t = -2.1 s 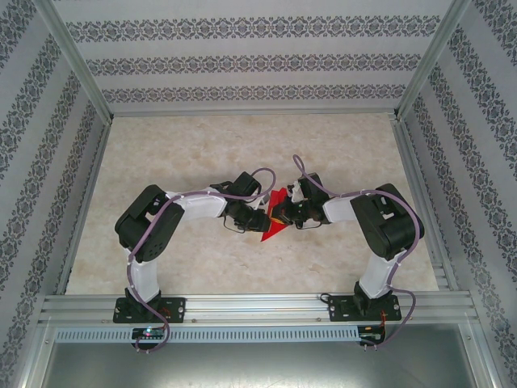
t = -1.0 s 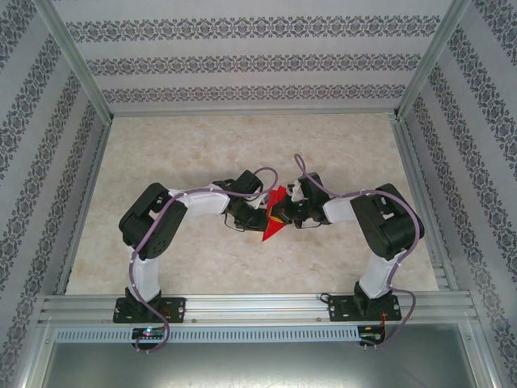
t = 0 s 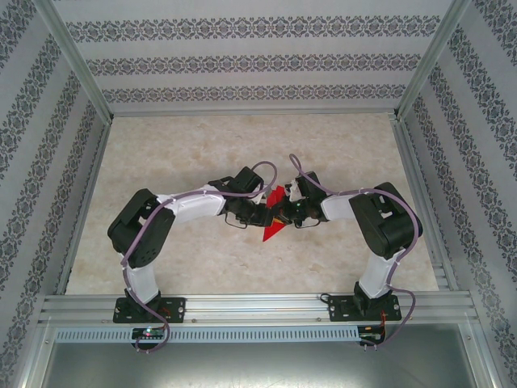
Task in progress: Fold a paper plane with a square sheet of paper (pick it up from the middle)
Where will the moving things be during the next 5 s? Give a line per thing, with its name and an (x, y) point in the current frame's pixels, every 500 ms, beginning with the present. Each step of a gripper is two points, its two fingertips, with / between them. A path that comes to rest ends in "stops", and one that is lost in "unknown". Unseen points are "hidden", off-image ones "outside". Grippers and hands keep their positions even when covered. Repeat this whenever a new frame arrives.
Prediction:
robot's right gripper: (269, 217)/(270, 217) (269, 216)/(269, 216) (269, 217)/(269, 217) (269, 217)/(269, 217) (269, 215)/(271, 216) (277, 206)/(282, 210) (281, 212)/(286, 216) (277, 211)/(284, 216) (273, 214)/(279, 218) (277, 218)/(278, 219) (277, 218)/(277, 218)

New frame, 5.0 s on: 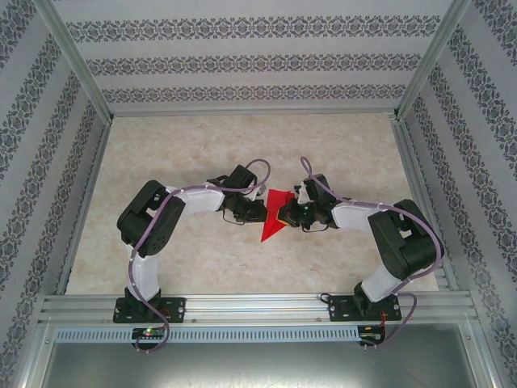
robot's right gripper: (277, 218)/(277, 218) (277, 218)/(277, 218) (277, 218)/(277, 218) (275, 217)/(275, 217) (271, 214)/(271, 214) (269, 214)/(269, 214) (267, 213)/(267, 213) stops

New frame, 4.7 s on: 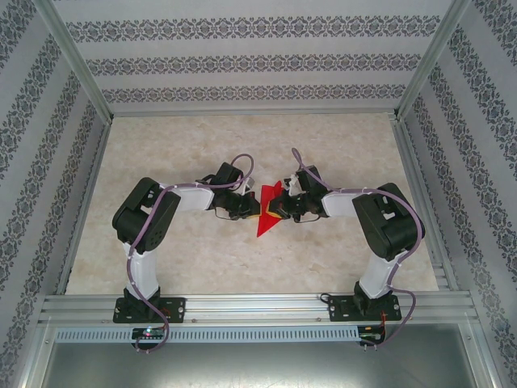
robot's right gripper: (267, 211)/(267, 211) (263, 208)/(263, 208) (263, 211)/(263, 211) (262, 211)/(262, 211) (260, 211)/(260, 211) (262, 212)/(262, 212) (262, 212)/(262, 212) (259, 210)/(259, 210) (257, 209)/(257, 209) stops

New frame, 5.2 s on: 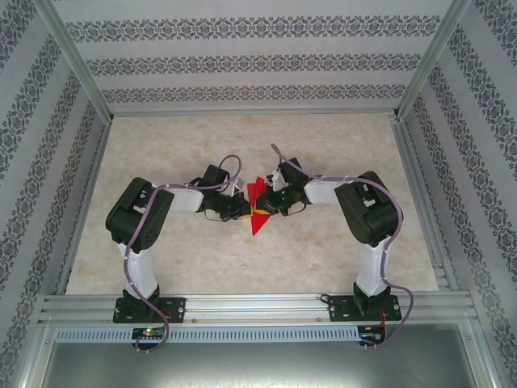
red folded paper: (259, 204) (259, 205) (259, 206) (258, 207) (258, 207) (258, 207) (260, 207) (261, 207) (264, 207) (268, 206) (270, 206)
robot's left gripper: (252, 214)/(253, 214) (250, 204)/(250, 204) (249, 209)/(249, 209) (249, 209)/(249, 209) (247, 204)/(248, 204) (241, 198)/(246, 196) (245, 205)/(250, 203) (248, 207)/(251, 206) (252, 205)/(253, 204) (258, 202)/(258, 202) (258, 204)/(258, 204)
robot's right gripper: (255, 210)/(255, 210) (254, 213)/(254, 213) (253, 215)/(253, 215) (251, 215)/(251, 215) (250, 215)/(251, 216) (246, 214)/(251, 216) (249, 214)/(255, 216) (249, 213)/(255, 215) (256, 208)/(261, 210) (263, 193)/(266, 195) (261, 188)/(265, 189)

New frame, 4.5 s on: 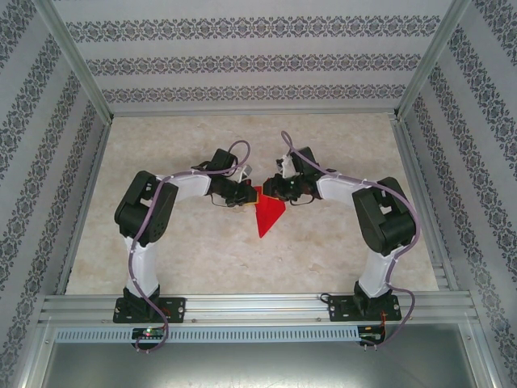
robot's left gripper: (258, 202)/(258, 202) (258, 204)/(258, 204) (261, 202)/(262, 202) (259, 205)/(264, 204) (260, 206)/(266, 205) (260, 218)/(266, 217) stops
robot's right gripper: (262, 193)/(266, 194) (261, 188)/(265, 189) (267, 191)/(270, 192) (270, 192)/(273, 193) (270, 192)/(272, 193) (271, 191)/(273, 192) (271, 191)/(273, 192) (272, 191)/(273, 191) (272, 191)/(274, 191) (271, 198)/(273, 199) (267, 207)/(268, 207)

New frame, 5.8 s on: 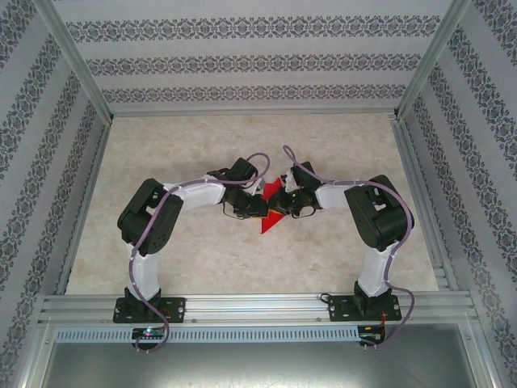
robot's left gripper: (261, 217)/(267, 216) (259, 222)/(265, 222) (261, 225)/(268, 225) (263, 225)/(266, 225) (263, 227)/(265, 227) (261, 228)/(265, 228) (261, 231)/(263, 231) (262, 232)/(264, 232) (257, 232)/(262, 232) (265, 219)/(268, 219) (266, 223)/(268, 223)

